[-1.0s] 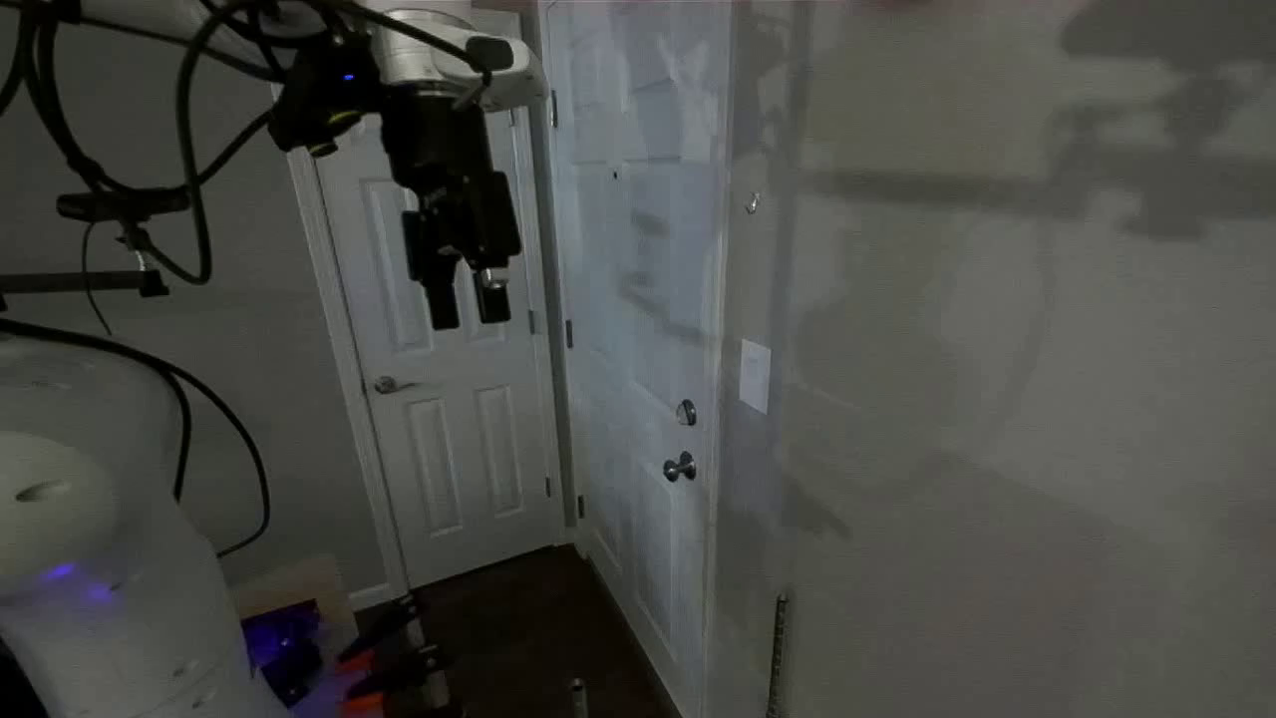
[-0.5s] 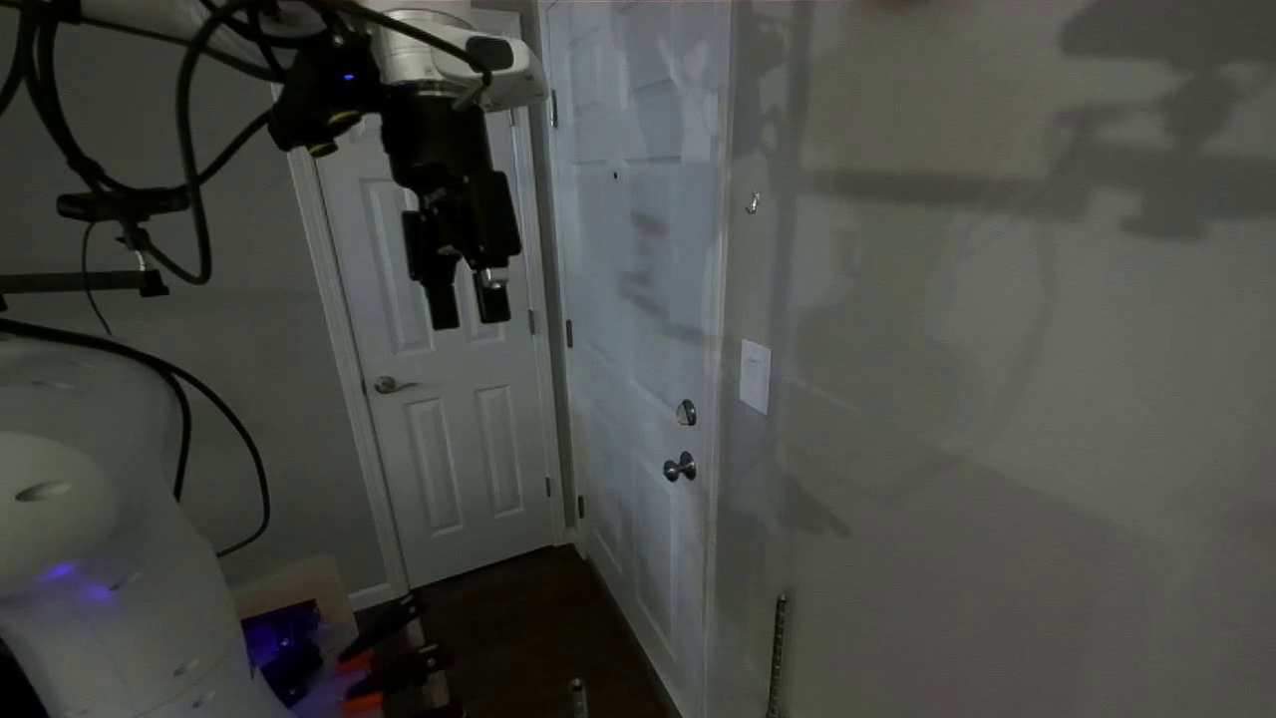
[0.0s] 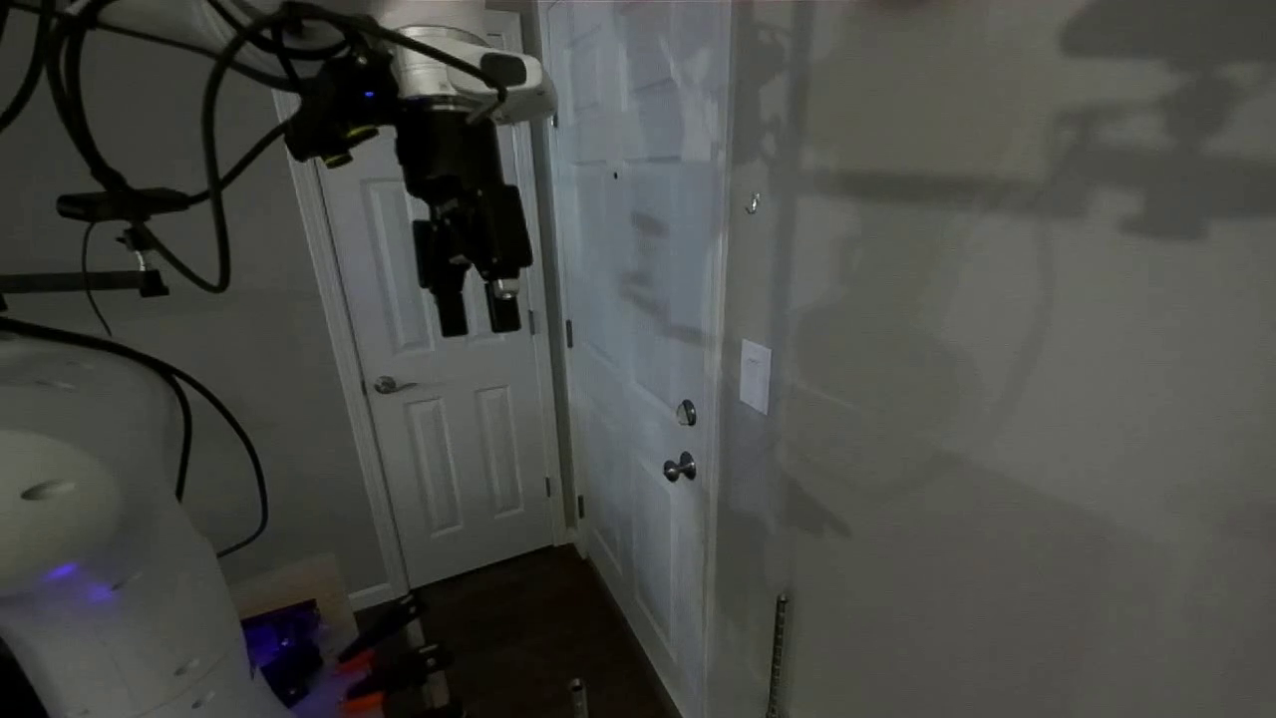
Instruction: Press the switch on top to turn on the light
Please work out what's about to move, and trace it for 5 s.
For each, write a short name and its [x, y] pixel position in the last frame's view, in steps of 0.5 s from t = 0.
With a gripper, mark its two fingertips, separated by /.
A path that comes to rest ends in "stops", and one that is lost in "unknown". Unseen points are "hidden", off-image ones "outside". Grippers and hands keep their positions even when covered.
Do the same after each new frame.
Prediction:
gripper: [506, 331]/[461, 337] [589, 370]/[541, 370] [653, 381]/[610, 379] [699, 378]/[662, 378] [722, 358]/[691, 359] [723, 359]/[694, 359] [724, 359]/[694, 358] [702, 369]/[685, 364] [703, 373]/[701, 371] [716, 373]/[715, 373] [731, 372]/[730, 372]

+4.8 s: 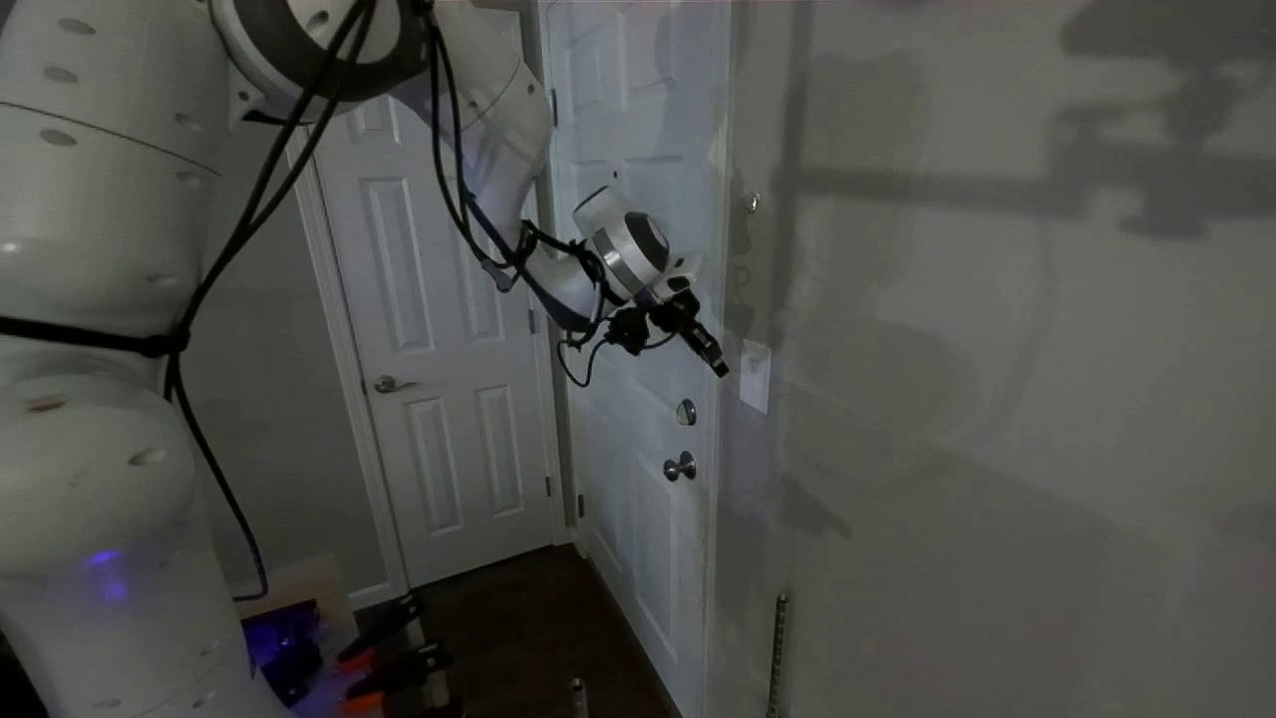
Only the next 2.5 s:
gripper: [724, 373]/[723, 373] [742, 367]/[741, 366] [749, 364]/[749, 364] [750, 364]/[749, 363] [754, 358]/[753, 358] [743, 360]/[742, 360]

